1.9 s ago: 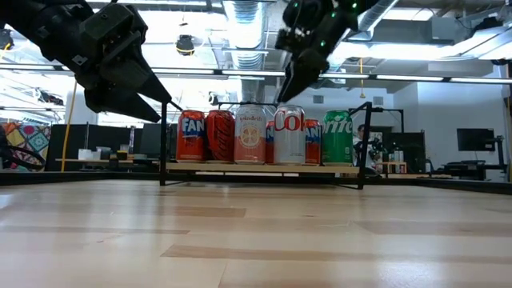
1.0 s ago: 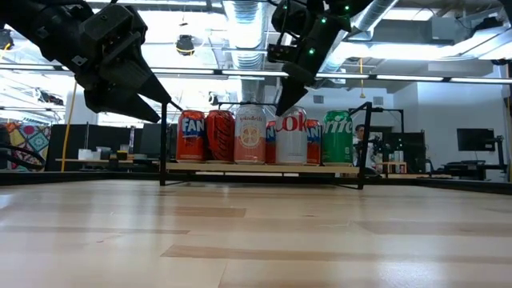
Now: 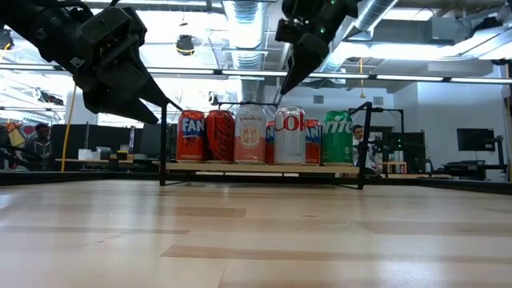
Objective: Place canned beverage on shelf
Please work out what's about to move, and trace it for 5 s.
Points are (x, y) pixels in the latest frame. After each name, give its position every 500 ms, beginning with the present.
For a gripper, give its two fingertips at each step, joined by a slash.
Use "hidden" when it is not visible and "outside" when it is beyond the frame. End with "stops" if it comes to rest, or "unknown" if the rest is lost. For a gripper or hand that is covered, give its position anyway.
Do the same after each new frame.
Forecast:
robot's right gripper: (283, 87)/(280, 90) (282, 97)/(279, 103) (285, 114)/(284, 114) (277, 110)/(286, 113) (276, 109)/(288, 109) (272, 107)/(284, 107) (284, 84)/(294, 85) (333, 99)/(337, 95) (312, 87)/(321, 84) (313, 113)/(316, 112) (307, 110)/(309, 110)

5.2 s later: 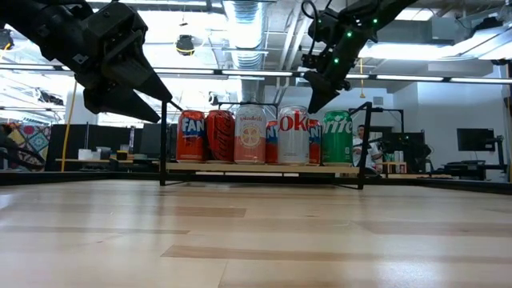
robot's left gripper: (162, 117)/(171, 99) (162, 118)/(170, 100) (161, 119)/(170, 101) (161, 120)/(168, 100) outside (103, 28)/outside outside outside (105, 35)/outside (105, 59)/(63, 10) (103, 73)/(61, 29)
robot's right gripper: (308, 111)/(310, 110) (308, 120)/(310, 120) (306, 120)/(308, 120) (311, 94)/(312, 94) outside outside outside outside (424, 8)/(417, 15) (421, 58)/(414, 64) (426, 99)/(419, 102)

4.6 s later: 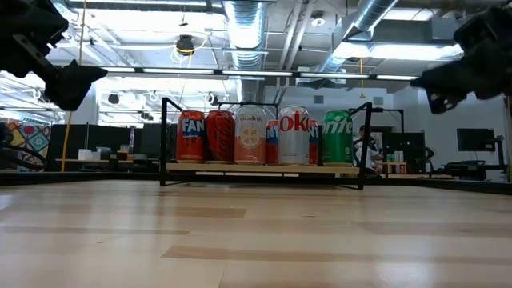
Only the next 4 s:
robot's right gripper: (422, 74)/(415, 79) (426, 99)/(419, 102) stops

